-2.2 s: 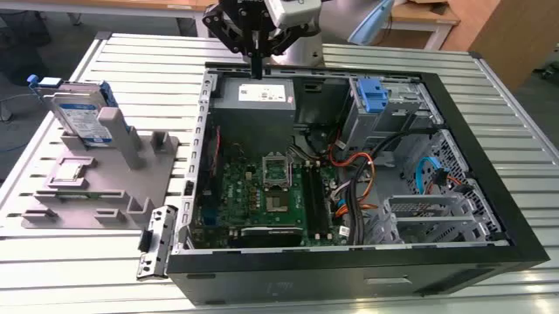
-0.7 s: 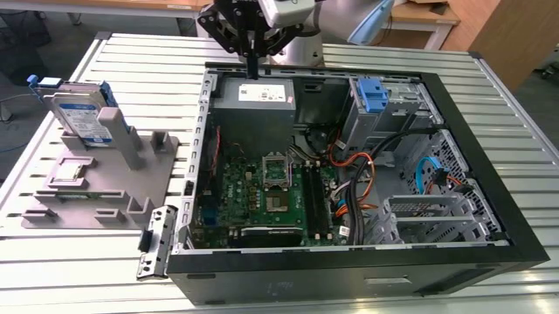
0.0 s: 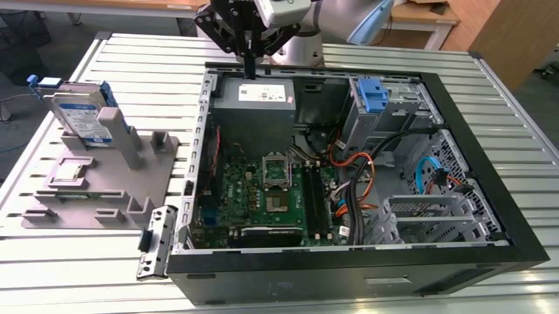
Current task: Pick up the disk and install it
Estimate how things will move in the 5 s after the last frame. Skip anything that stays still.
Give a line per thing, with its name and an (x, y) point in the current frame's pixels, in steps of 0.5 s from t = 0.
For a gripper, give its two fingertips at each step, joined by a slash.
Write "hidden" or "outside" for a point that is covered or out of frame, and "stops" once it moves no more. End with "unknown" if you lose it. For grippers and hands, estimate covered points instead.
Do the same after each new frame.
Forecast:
black robot gripper: (247, 78)/(252, 78) (244, 78)/(250, 78) (242, 78)/(247, 78) (240, 78)/(246, 78) (239, 78)/(244, 78) (237, 78)/(242, 78) (234, 78)/(240, 78) (231, 78)/(236, 78) (227, 78)/(232, 78) (223, 78)/(228, 78) (219, 78)/(224, 78)

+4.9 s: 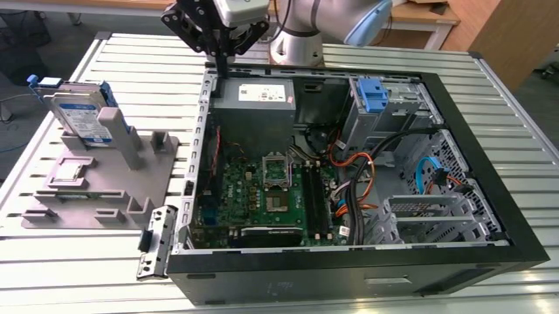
black robot gripper: (220, 78)/(225, 78) (214, 77)/(219, 77) (209, 77)/(214, 77) (204, 77)/(209, 77) (200, 77)/(205, 77) (198, 77)/(204, 77) (197, 77)/(202, 77) (195, 77)/(201, 77) (194, 77)/(200, 77) (192, 77)/(198, 77) (190, 77)/(195, 77)

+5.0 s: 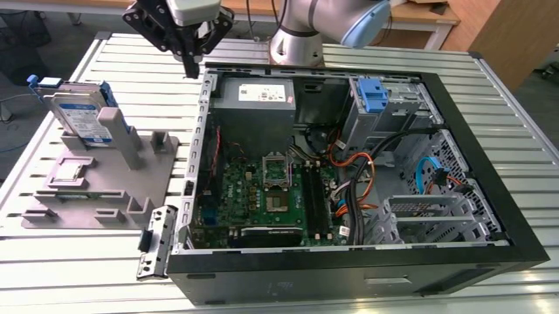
black robot gripper: (190, 77)/(195, 77) (183, 77)/(189, 77) (181, 77)/(186, 77) (180, 77)/(185, 77) (180, 77)/(185, 77) (178, 77)/(183, 77) (173, 77)/(178, 77) (167, 77)/(173, 77) (162, 78)/(167, 78) (157, 78)/(162, 78) (153, 78)/(158, 78)

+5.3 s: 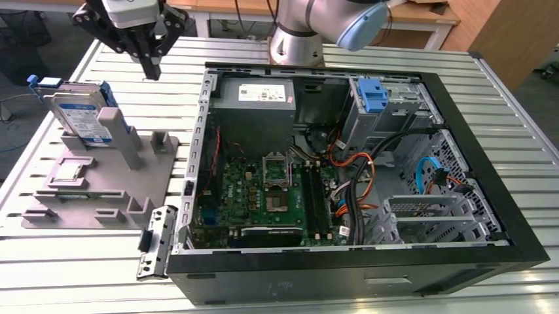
black robot gripper: (150, 78)/(155, 78) (144, 79)/(149, 79) (138, 80)/(143, 80) (131, 80)/(136, 80) (125, 81)/(130, 81) (120, 81)/(125, 81) (118, 81)/(124, 81) stops

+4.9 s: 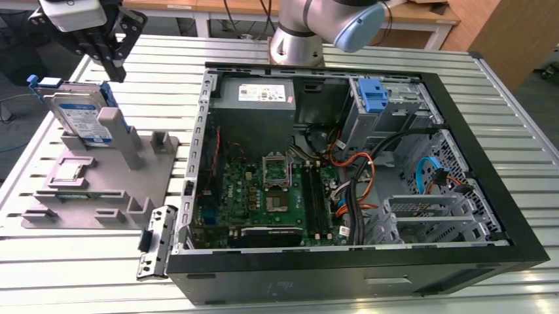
black robot gripper: (114, 81)/(120, 81) (114, 81)/(119, 81) (113, 81)/(118, 81) (112, 81)/(117, 81) (111, 81)/(116, 81) (111, 81)/(116, 81) (111, 81)/(116, 81) (109, 82)/(114, 82) (106, 82)/(112, 82) (103, 82)/(108, 82) (96, 83)/(101, 83)

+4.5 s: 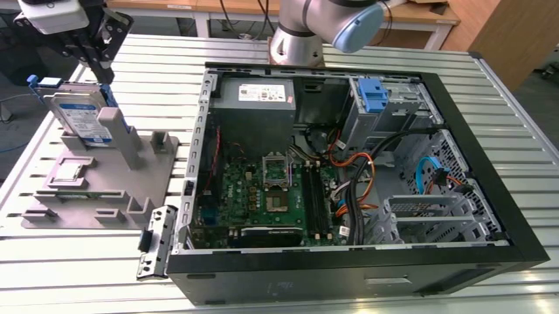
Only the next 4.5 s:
black robot gripper: (103, 82)/(108, 82) (96, 83)/(101, 83) (90, 83)/(95, 83) (84, 83)/(89, 83) stops

